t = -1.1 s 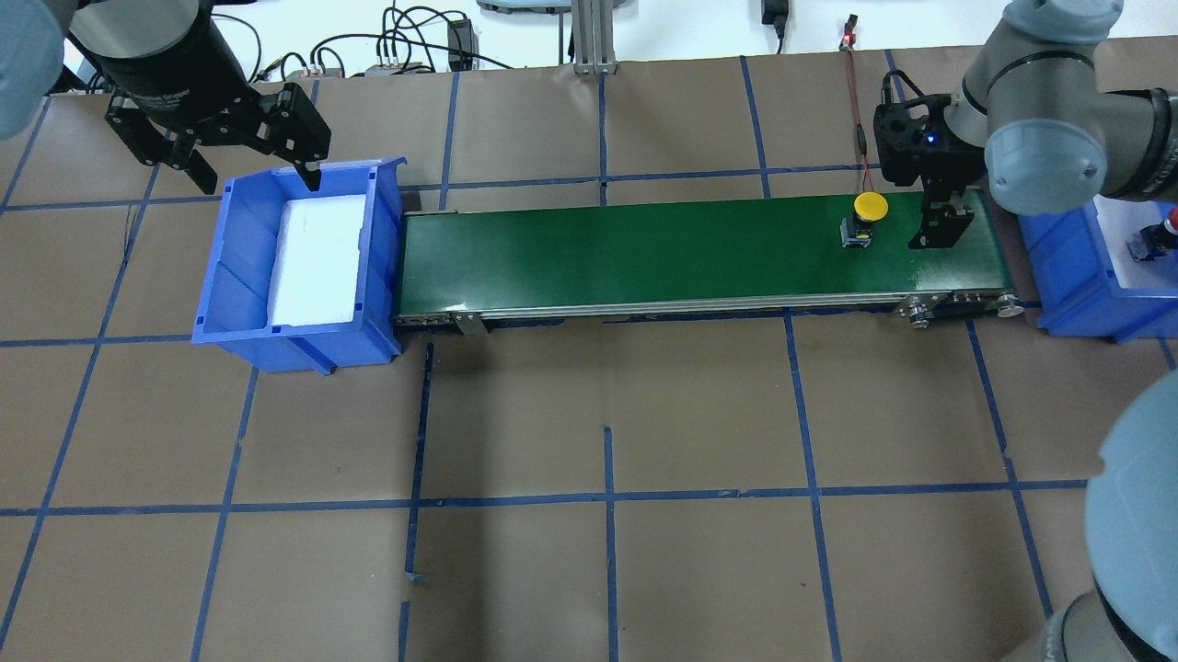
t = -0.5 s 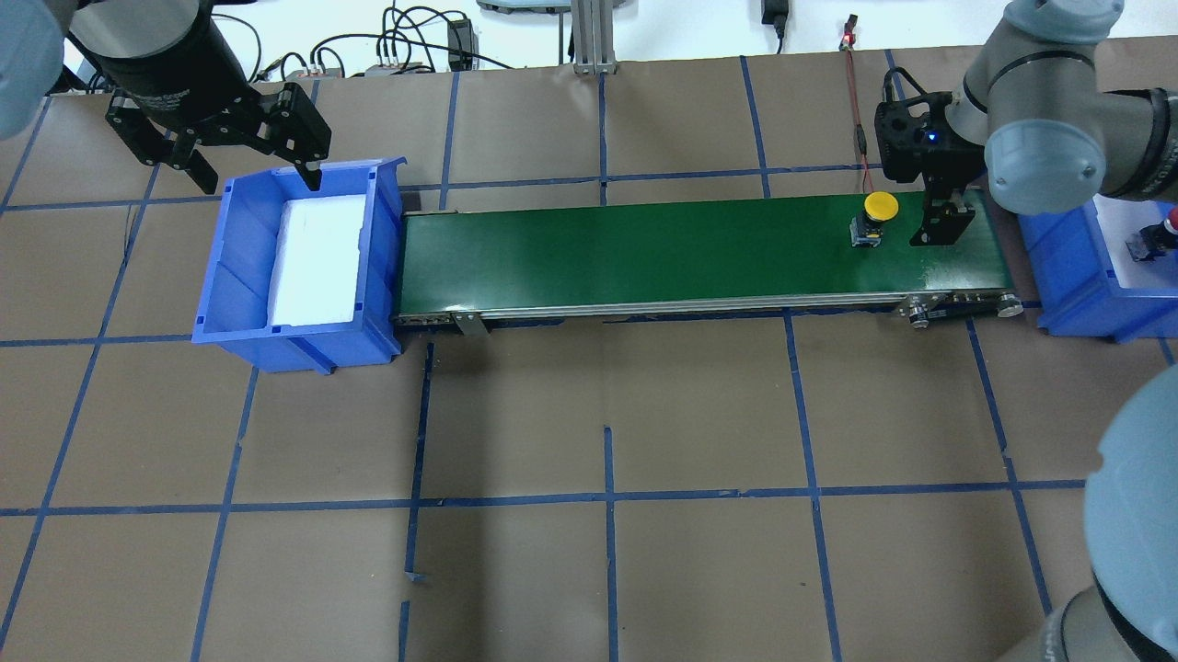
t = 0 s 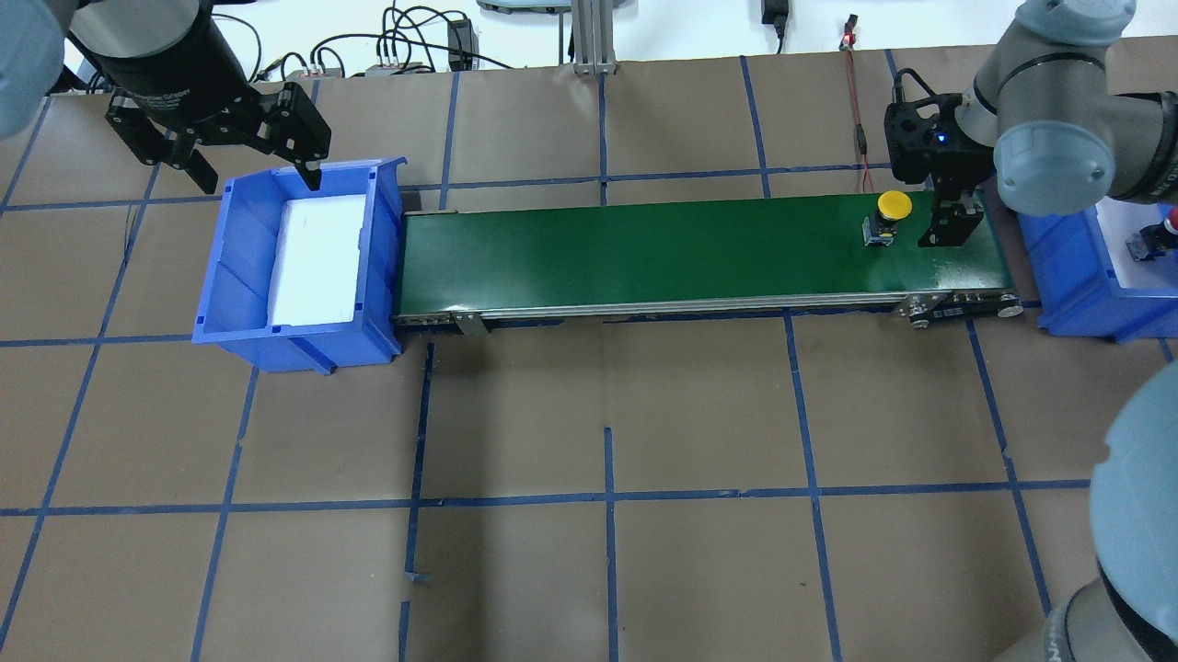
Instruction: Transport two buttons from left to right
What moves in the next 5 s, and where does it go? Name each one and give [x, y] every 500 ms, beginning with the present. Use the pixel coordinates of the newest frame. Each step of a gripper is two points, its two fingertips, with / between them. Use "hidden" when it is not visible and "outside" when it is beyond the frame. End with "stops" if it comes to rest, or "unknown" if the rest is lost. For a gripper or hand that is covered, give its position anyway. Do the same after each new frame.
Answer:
yellow push button: [887, 217] [899, 217] [907, 216] [915, 216] [934, 207] [1004, 161] [1087, 141] [1142, 191] [1120, 222] stops
robot's right gripper: [926, 242]/[914, 185] [932, 248]/[921, 191] [930, 251]/[919, 195] [930, 251]/[919, 194] [929, 245]/[921, 200] [944, 209]/[939, 181] [1089, 156]/[1083, 124] [1140, 219]/[1132, 190] [1107, 250]/[1099, 223] [1120, 253]/[1102, 200] [1142, 206]/[1125, 141]

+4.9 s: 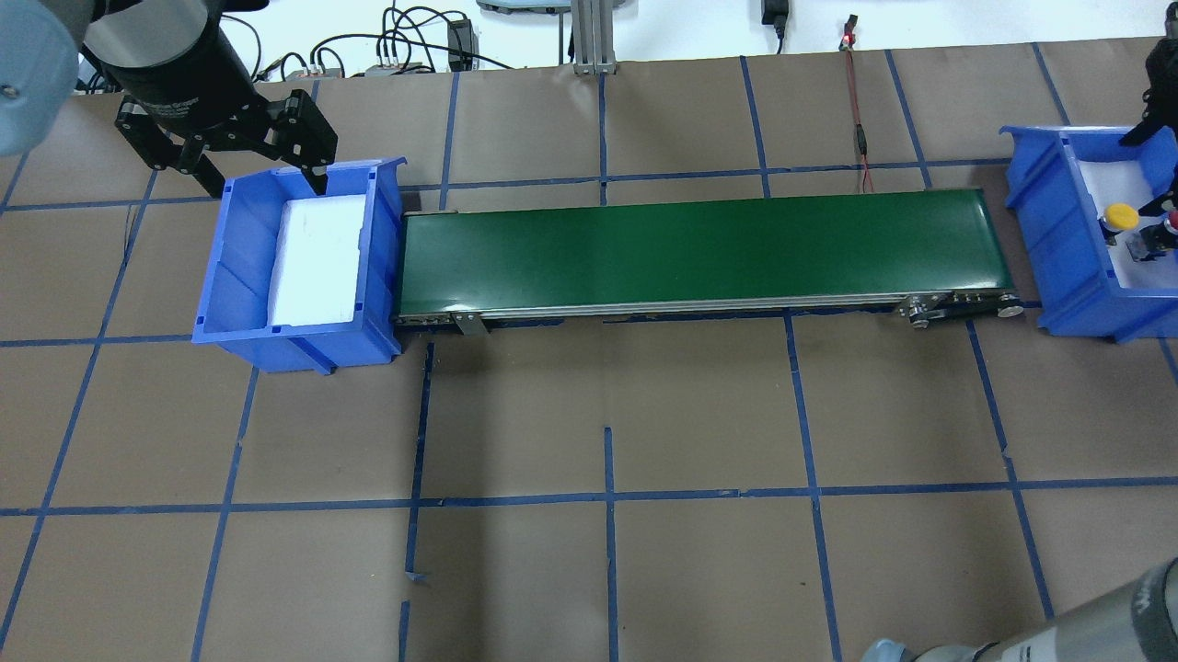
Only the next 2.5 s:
robot's right gripper: [1146, 214]/[1129, 150] [1056, 186]/[1051, 115] [914, 190]/[950, 127] [840, 182]/[922, 147] [815, 179]/[910, 166] [812, 180]/[908, 170]

